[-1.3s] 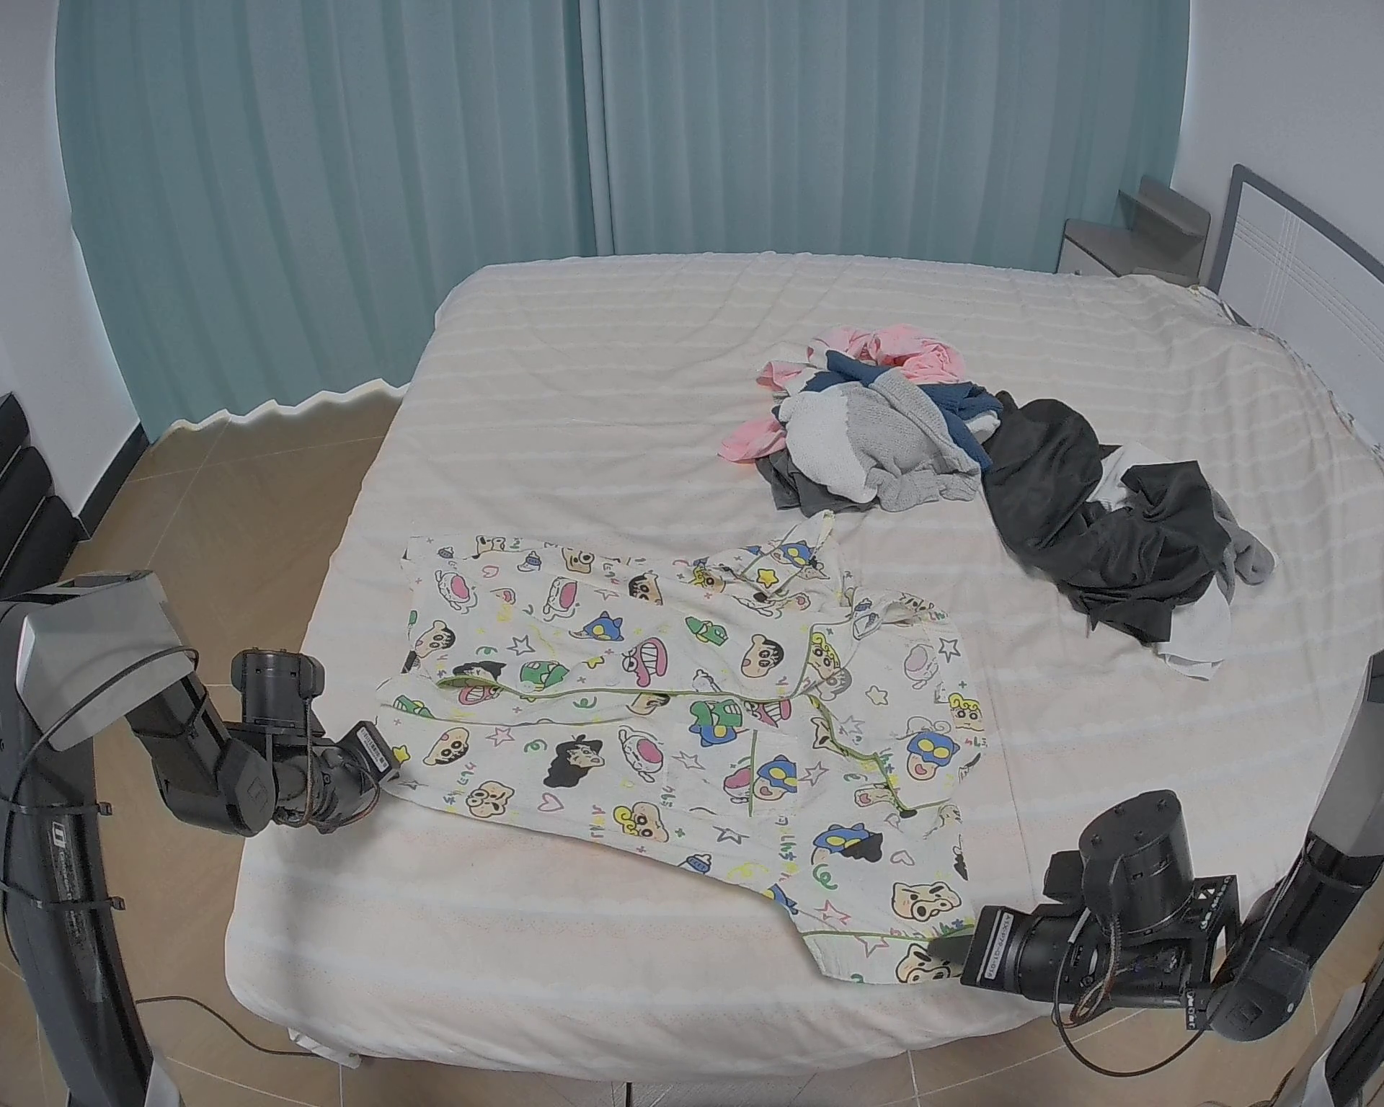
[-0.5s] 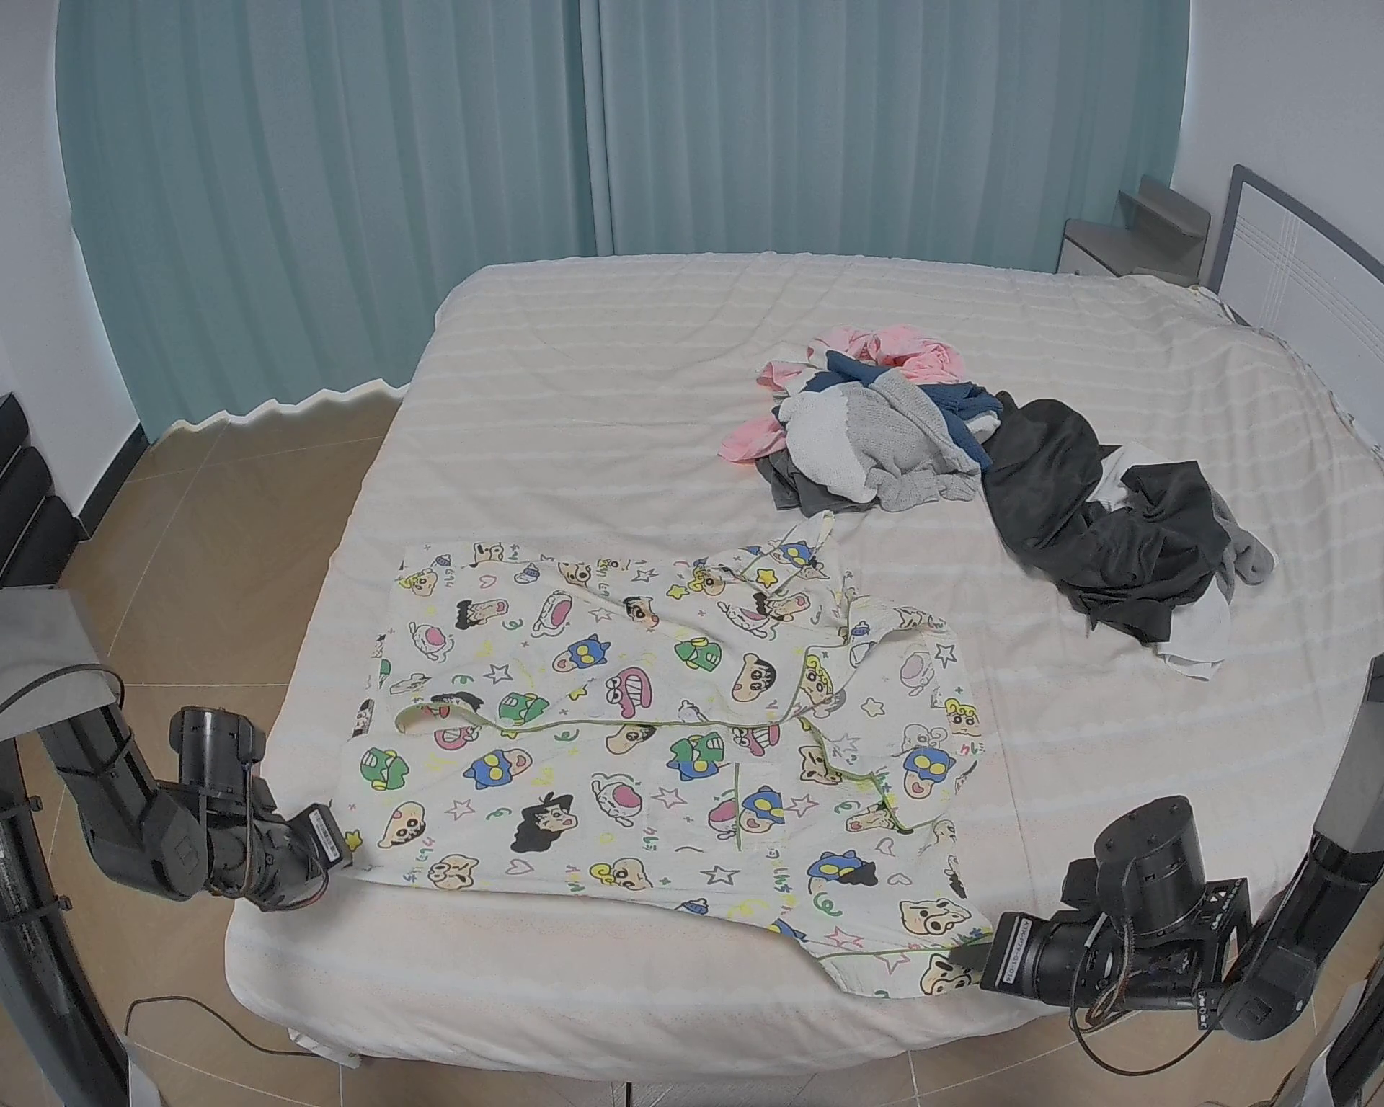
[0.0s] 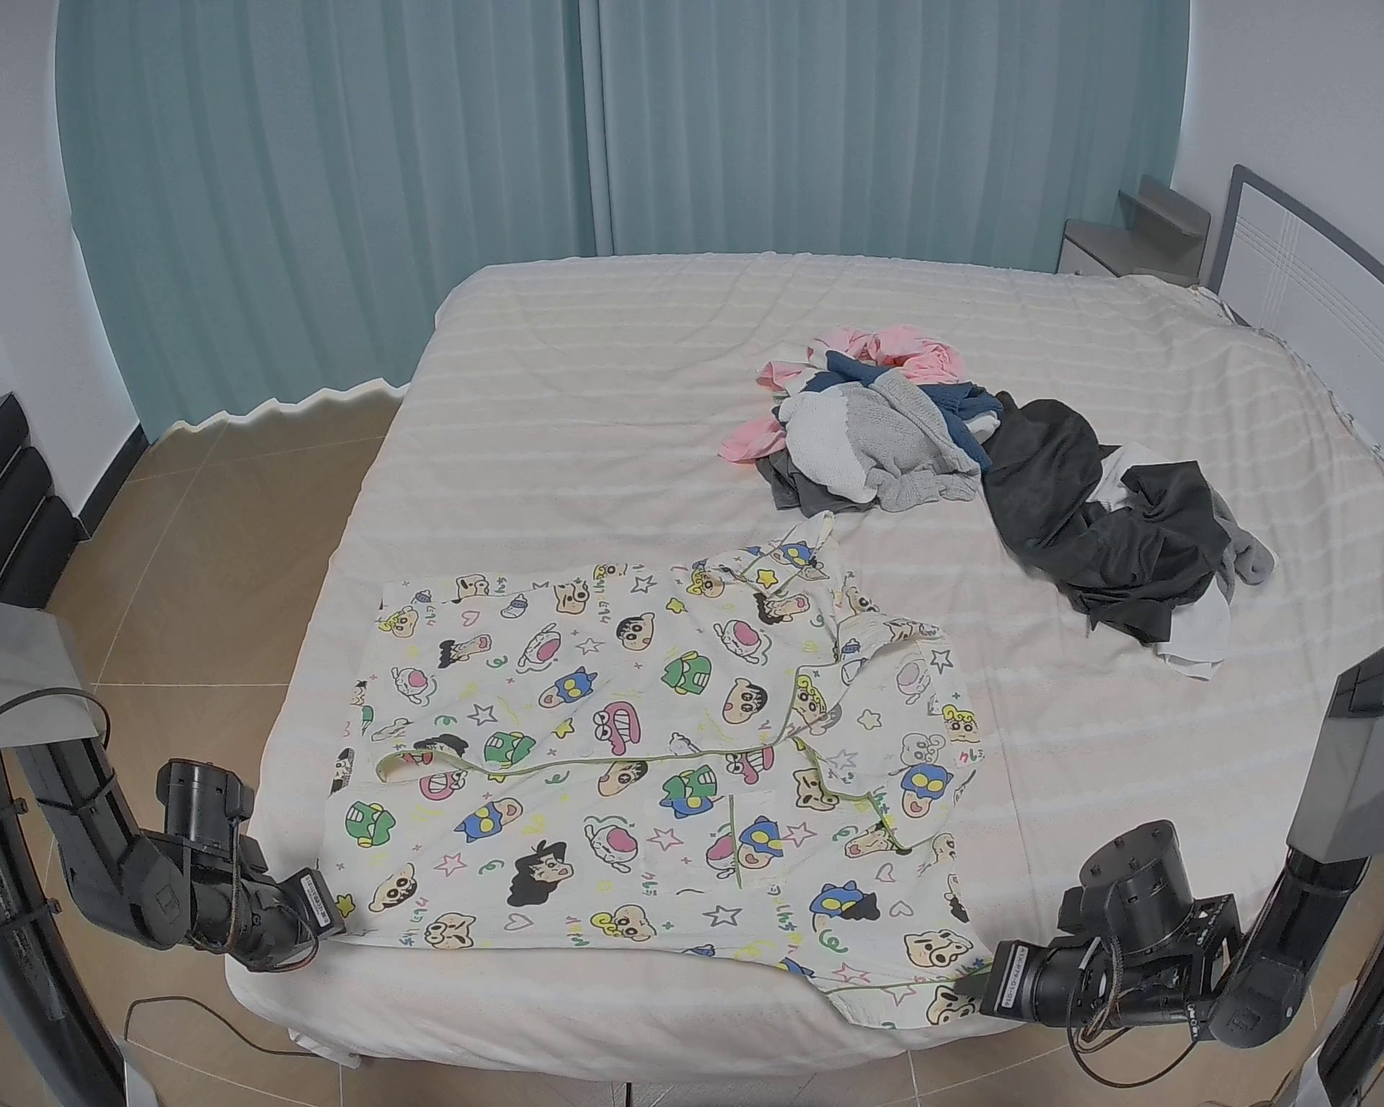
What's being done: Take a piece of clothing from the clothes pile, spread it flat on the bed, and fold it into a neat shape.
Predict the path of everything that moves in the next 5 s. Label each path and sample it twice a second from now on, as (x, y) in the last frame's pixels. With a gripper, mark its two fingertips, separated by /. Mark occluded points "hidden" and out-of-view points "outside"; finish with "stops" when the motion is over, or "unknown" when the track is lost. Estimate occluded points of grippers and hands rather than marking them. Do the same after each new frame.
white cartoon-print pajama shirt: (666, 778) (663, 787) (660, 796) (657, 804) (654, 812) (652, 853) (650, 891) (650, 912) (649, 930) stops
robot's left gripper: (334, 928)/(337, 925) (332, 951)/(336, 948) (329, 959)/(332, 957) (289, 950)/(356, 907) (260, 845)/(308, 773) (253, 800)/(295, 721) (247, 786)/(282, 701) (237, 780)/(268, 692) stops
robot's right gripper: (958, 975)/(962, 976) (957, 1009)/(961, 1010) (955, 1028)/(959, 1028) (911, 1005)/(996, 1018) (897, 856)/(972, 890) (820, 600)/(891, 673) (750, 569)/(812, 652) (726, 645)/(787, 718) (729, 633)/(788, 703) (743, 708)/(809, 773) (747, 690)/(815, 757)

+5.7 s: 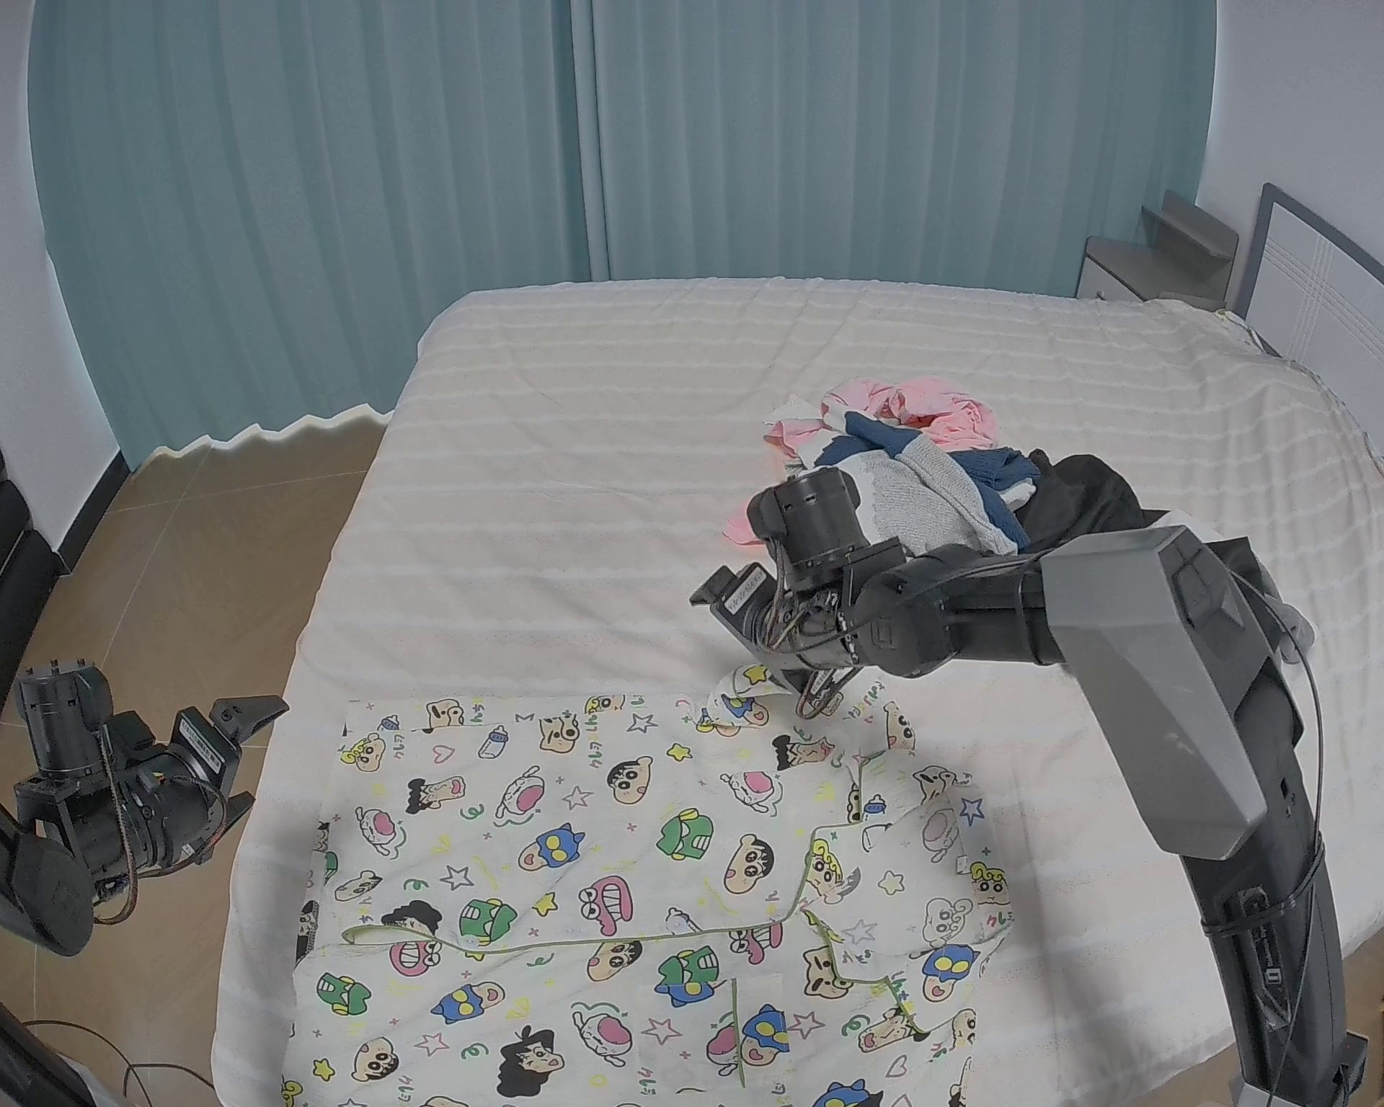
white cartoon-print pajama shirt: (649, 932) (649, 932) (649, 930) (650, 911) (653, 862) (656, 816) (657, 776) (657, 744) stops
robot's left gripper: (246, 794)/(276, 707) (249, 799)/(279, 712) (270, 838)/(309, 777) (271, 850)/(311, 795) (273, 853)/(314, 798) (276, 856)/(317, 800) (278, 859)/(320, 803) (276, 871)/(325, 821) (277, 926)/(342, 887) (309, 917)/(372, 861) (341, 891)/(379, 855)
robot's right gripper: (700, 587)/(771, 662) (728, 547)/(814, 619) (830, 729)/(956, 766) (1020, 662)/(1161, 714) (1297, 544)/outside outside outside (1351, 815)/(1349, 841) (1104, 922)/(1148, 899) (1022, 933)/(1074, 920) (982, 934)/(1039, 923)

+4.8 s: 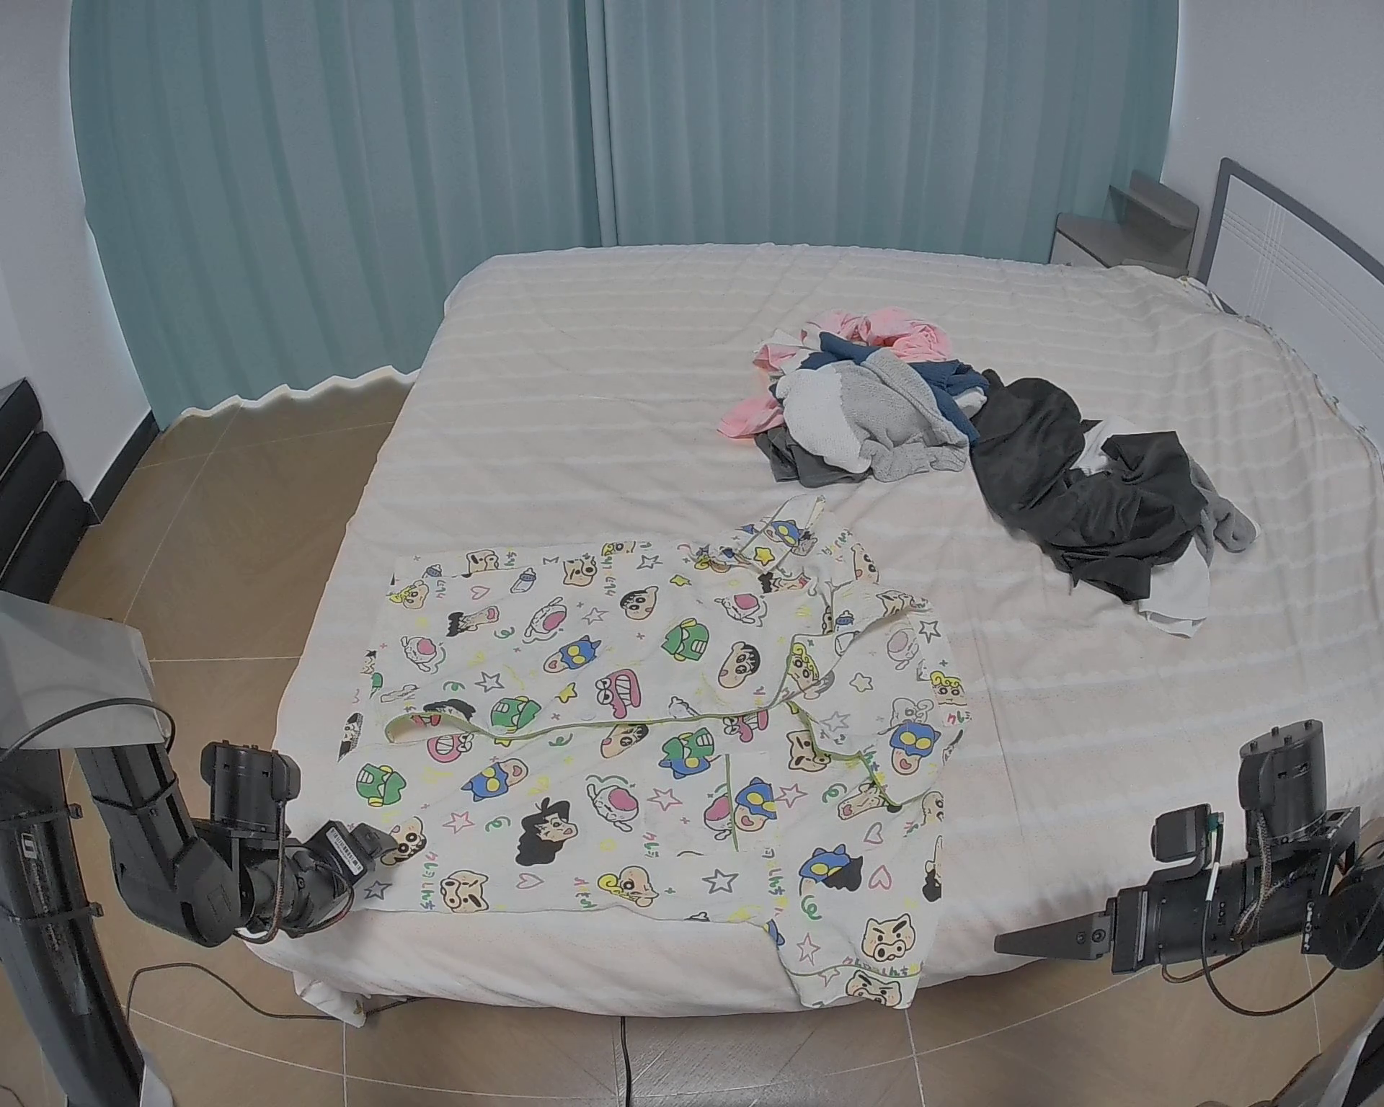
robot's left gripper: (326, 901)/(388, 843) (359, 877)/(362, 874) (352, 875)/(355, 872) (339, 862)/(342, 859) (338, 861)/(341, 858) (334, 861)/(337, 858) (333, 862)/(336, 859) (333, 877)/(336, 874) (329, 925)/(332, 923) stops
robot's right gripper: (998, 933)/(1053, 921) (940, 925)/(1007, 912) (856, 902)/(934, 890) (829, 907)/(909, 897) (822, 909)/(902, 898) (814, 920)/(893, 906) (827, 913)/(878, 906) (877, 914)/(881, 913) (897, 932)/(901, 932) (861, 930)/(894, 926) (809, 952)/(892, 936)

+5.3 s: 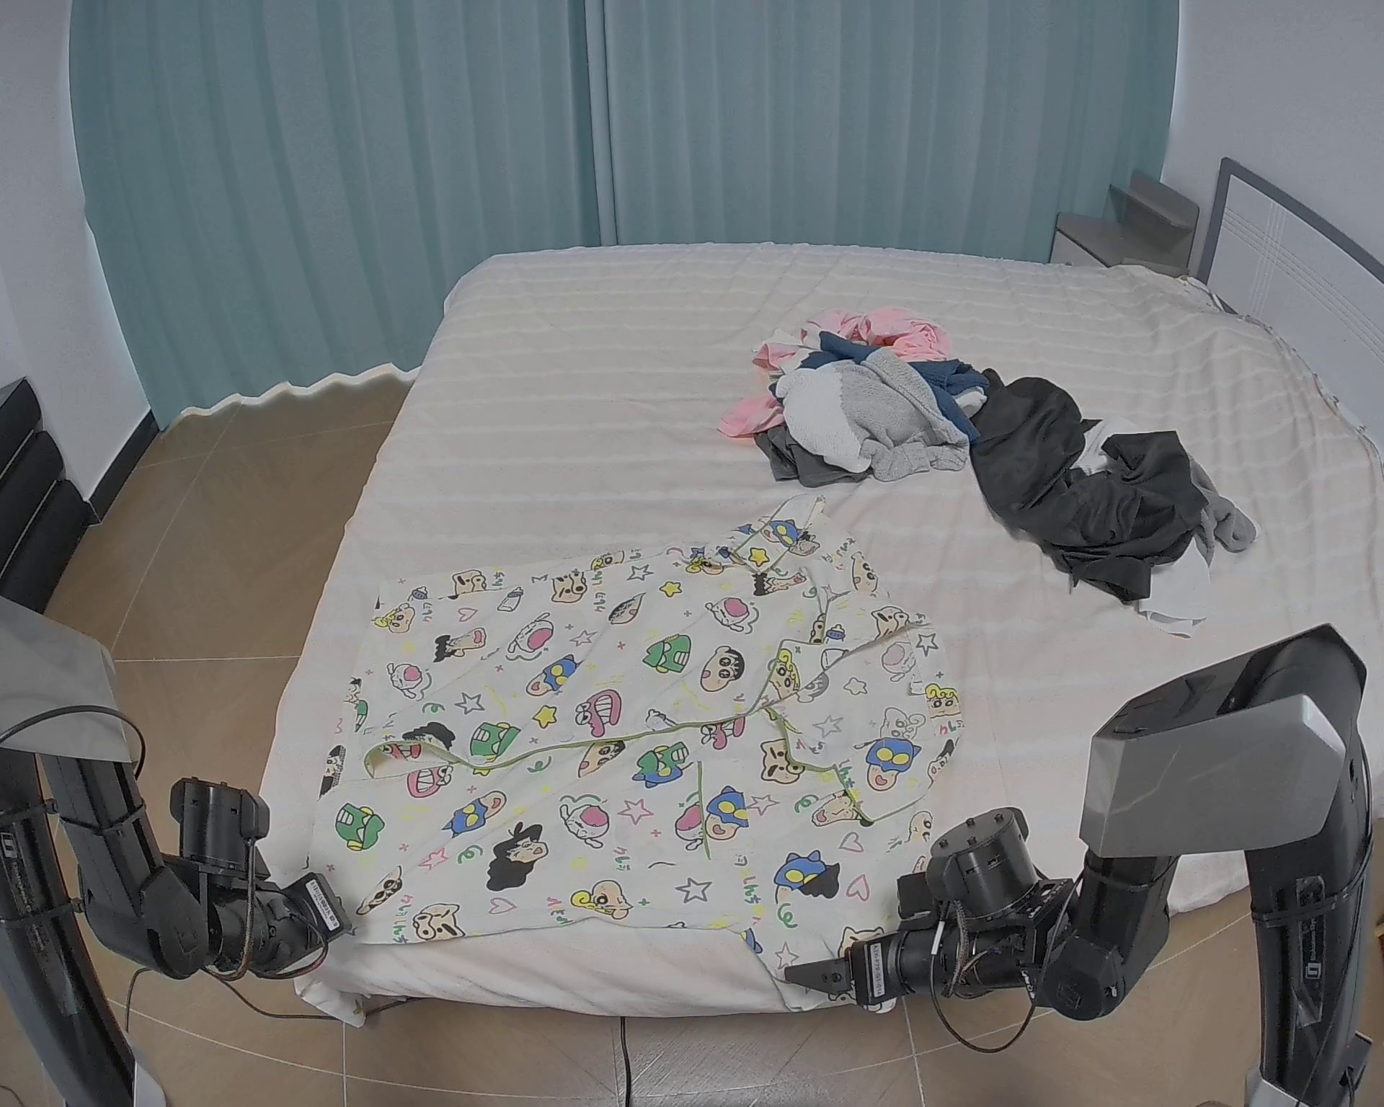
white cartoon-print pajama shirt: (644, 761) (644, 774) (643, 788) (643, 790) (644, 775) (647, 751) (650, 728) (649, 724) (649, 724) (647, 755) (645, 809)
robot's left gripper: (331, 927)/(334, 925) (331, 933)/(335, 931) (329, 955)/(333, 953) (324, 995)/(328, 994) (319, 938)/(323, 937) (318, 794)/(322, 792) (343, 751)/(346, 749) (324, 766)/(389, 719) (284, 738)/(343, 667) (270, 771)/(317, 685) (234, 790)/(267, 695)
robot's right gripper: (786, 962)/(869, 940) (829, 942)/(834, 941) (861, 964)/(865, 963) (879, 1000)/(884, 999) (879, 972)/(884, 971) (876, 838)/(880, 839) (853, 760)/(857, 761) (835, 730)/(907, 753) (932, 762)/(999, 800) (886, 775)/(949, 821) (827, 856)/(896, 901)

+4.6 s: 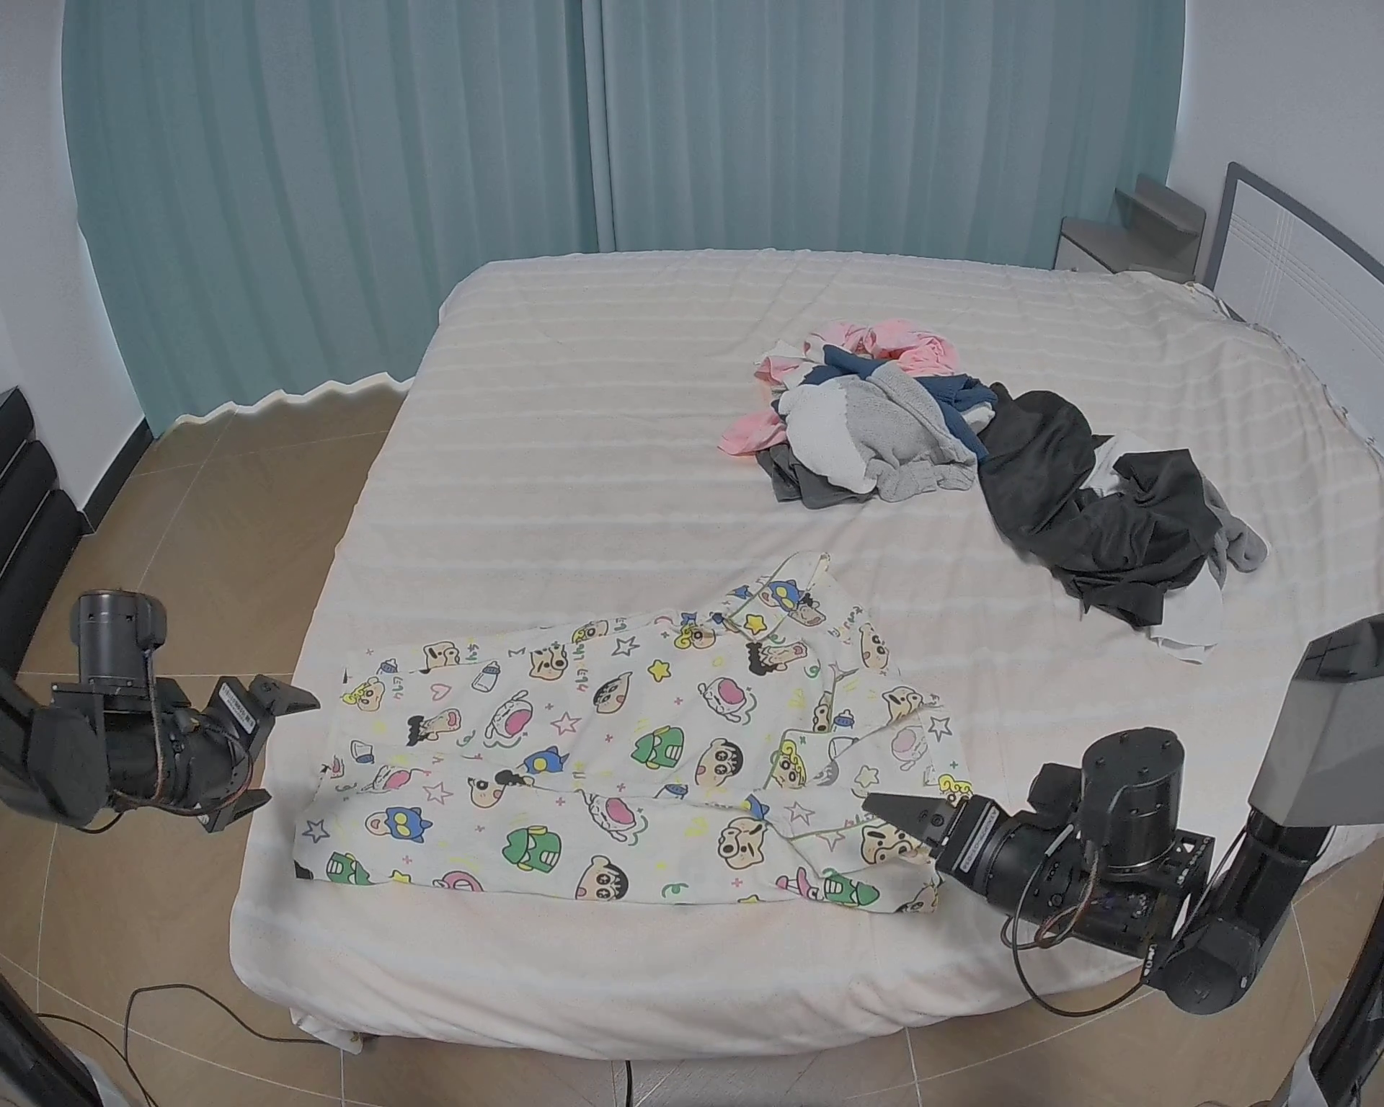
white cartoon-print pajama shirt: (647, 761) (645, 821) (644, 848) stops
robot's left gripper: (265, 791)/(309, 703) (232, 791)/(265, 696) (233, 788)/(265, 696) (238, 795)/(271, 705) (240, 802)/(273, 713) stops
robot's right gripper: (872, 790)/(934, 839) (819, 874)/(891, 916) (816, 908)/(895, 951) (781, 929)/(864, 971) (768, 908)/(852, 951) (817, 922)/(820, 924) (819, 916)/(822, 918) (815, 959)/(819, 960) (795, 980)/(799, 982) (760, 957)/(841, 990) (848, 912)/(942, 953)

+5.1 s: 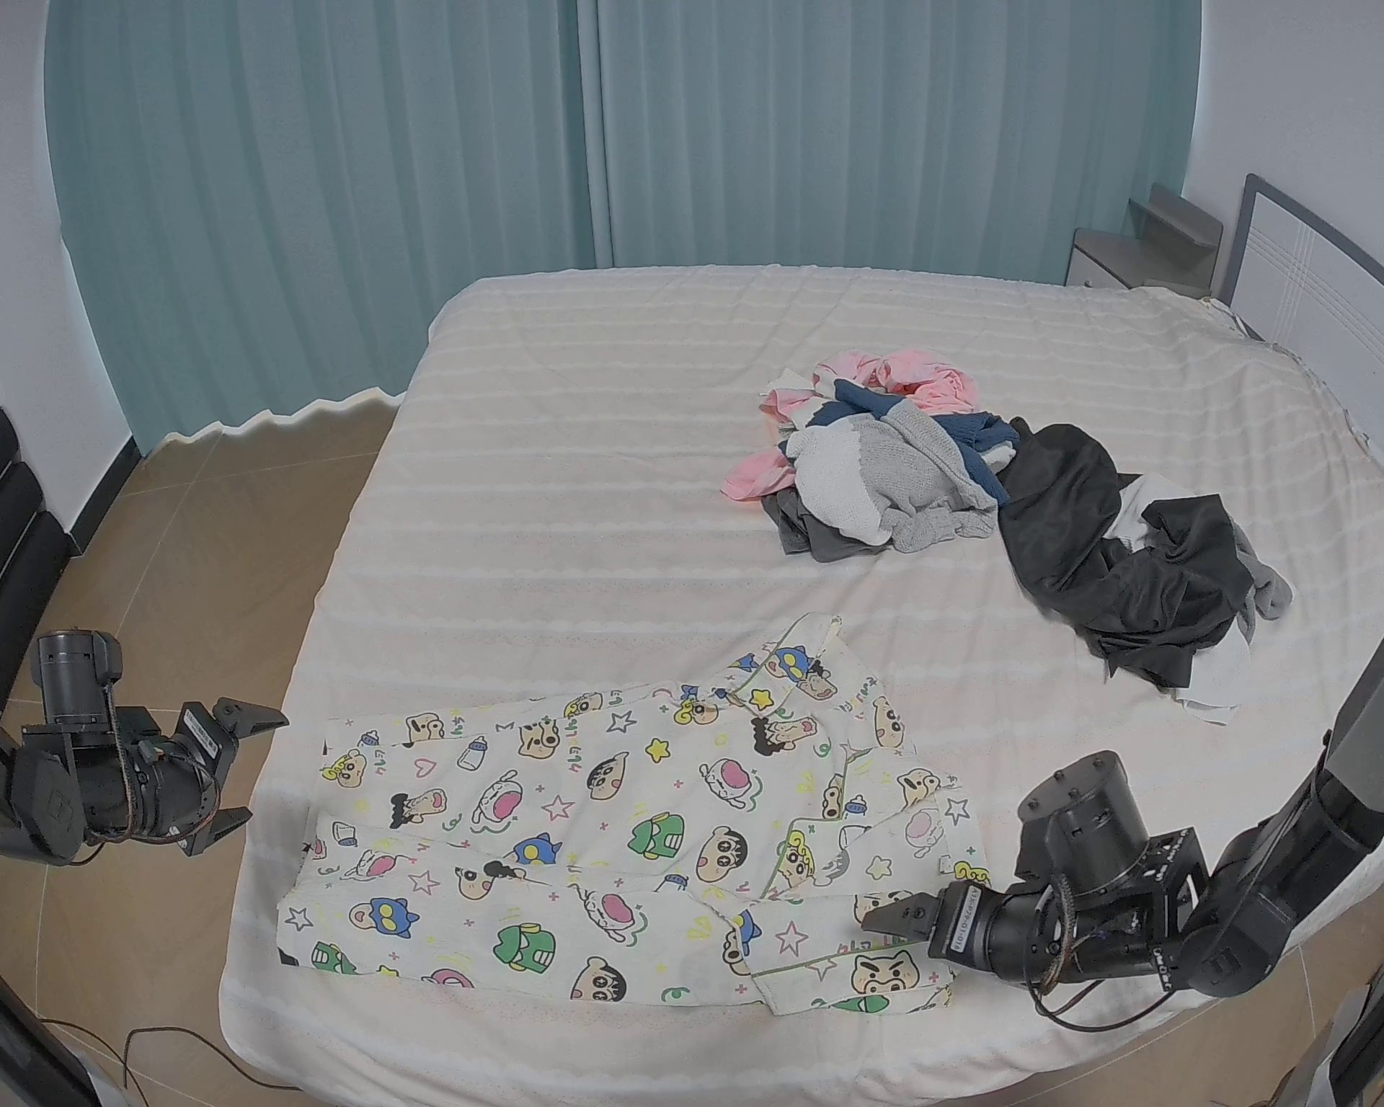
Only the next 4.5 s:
white cartoon-print pajama shirt: (647, 850) (647, 850) (647, 850) (648, 851) (651, 853) (654, 855) (656, 856) (657, 856) (657, 872) (657, 889)
robot's left gripper: (244, 810)/(277, 721) (247, 814)/(279, 726) (248, 816)/(281, 728) (248, 816)/(281, 728) (248, 816)/(281, 728) (248, 816)/(281, 728) (249, 818)/(282, 730) (251, 815)/(283, 726) (254, 804)/(280, 711) (237, 773)/(284, 705)
robot's right gripper: (865, 911)/(956, 948) (864, 923)/(950, 945) (875, 926)/(928, 940) (911, 946)/(915, 947) (925, 958)/(929, 958) (921, 973)/(925, 973) (932, 991)/(943, 992) (911, 921)/(994, 939) (925, 859)/(1003, 887) (918, 820)/(997, 850)

